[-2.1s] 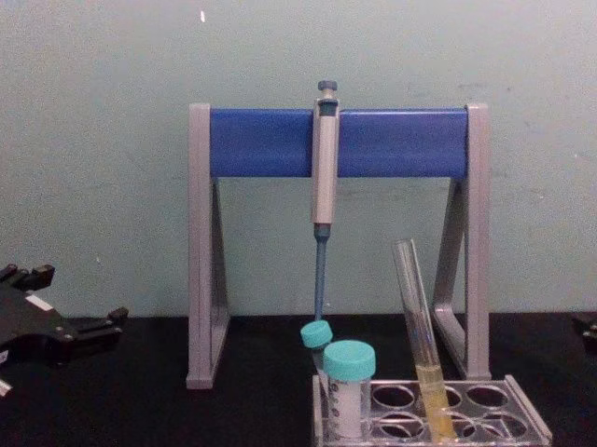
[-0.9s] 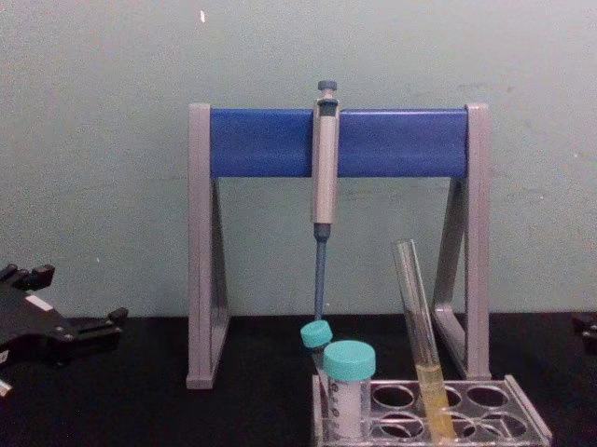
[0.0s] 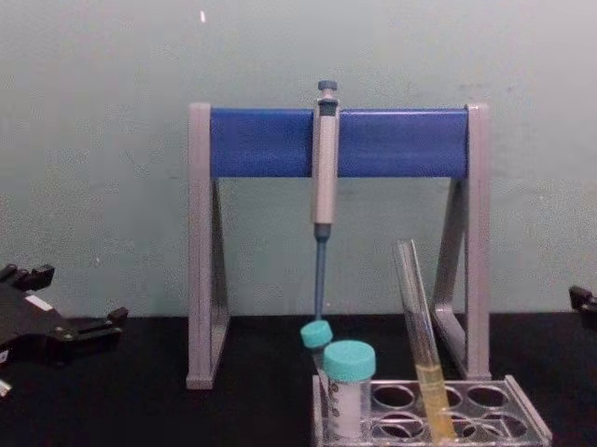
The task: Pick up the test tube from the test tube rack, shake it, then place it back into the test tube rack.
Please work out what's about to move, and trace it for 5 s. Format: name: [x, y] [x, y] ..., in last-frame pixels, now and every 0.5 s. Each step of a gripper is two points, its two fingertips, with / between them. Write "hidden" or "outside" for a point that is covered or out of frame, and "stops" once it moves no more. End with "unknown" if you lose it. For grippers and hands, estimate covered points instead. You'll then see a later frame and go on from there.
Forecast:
glass test tube with yellow liquid: [424, 348] [424, 348] [424, 348] [424, 348] [424, 348] [424, 348] [424, 348] [426, 348] [428, 347] [434, 331] [471, 228]
robot's right gripper: [580, 299]/outside [528, 261]/[591, 220] [450, 288]/[505, 246] [405, 294]/[459, 257] [384, 313]/[438, 276] [386, 310]/[439, 277] [386, 309]/[438, 277] [398, 301]/[426, 284] [409, 296]/[421, 288] [414, 284]/[427, 277] [474, 138]/[486, 137]

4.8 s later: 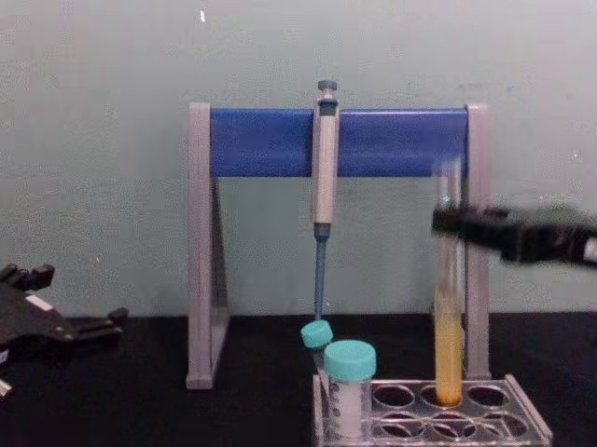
glass test tube with yellow liquid: [449, 283] [505, 145] [507, 141] [506, 159] [558, 185] [513, 147] [507, 128] [559, 139] [506, 110] [556, 209] [543, 168]
robot's right gripper: [441, 217]/[453, 213] [513, 83]/[526, 82] [513, 81]/[526, 78] [513, 93]/[520, 91] [563, 131]/[574, 120] [514, 61]/[527, 59] [537, 78]/[541, 80] [577, 105]/[589, 96] [517, 48]/[529, 47] [554, 146]/[563, 139] [560, 88]/[575, 83]

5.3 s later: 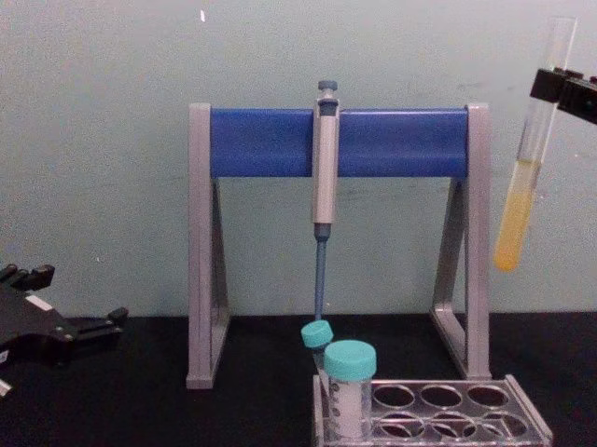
glass test tube with yellow liquid: [534, 143] [523, 151] [517, 152] [510, 156] [506, 164] [495, 194] [467, 252] [455, 283] [447, 307] [439, 331] [437, 340]
robot's right gripper: [540, 83]/[553, 81] [528, 87]/[539, 85] [522, 88]/[533, 86] [516, 92]/[526, 90] [512, 97]/[523, 95] [498, 128]/[508, 125] [464, 192]/[474, 187] [445, 222]/[455, 216] [433, 250]/[443, 243] [426, 277]/[436, 269] [426, 292]/[436, 284]

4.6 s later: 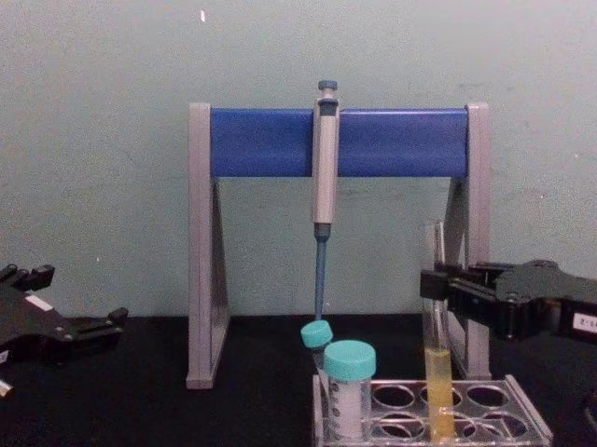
glass test tube with yellow liquid: [437, 335] [437, 341] [437, 347] [432, 347] stops
robot's right gripper: [426, 280]/[436, 273] [426, 293]/[436, 286] [425, 295]/[435, 287] [415, 299]/[439, 281] [407, 307]/[449, 275] [407, 308]/[450, 275] [443, 222]/[492, 203] [533, 265]/outside [544, 339]/outside [543, 335]/outside [542, 333]/outside

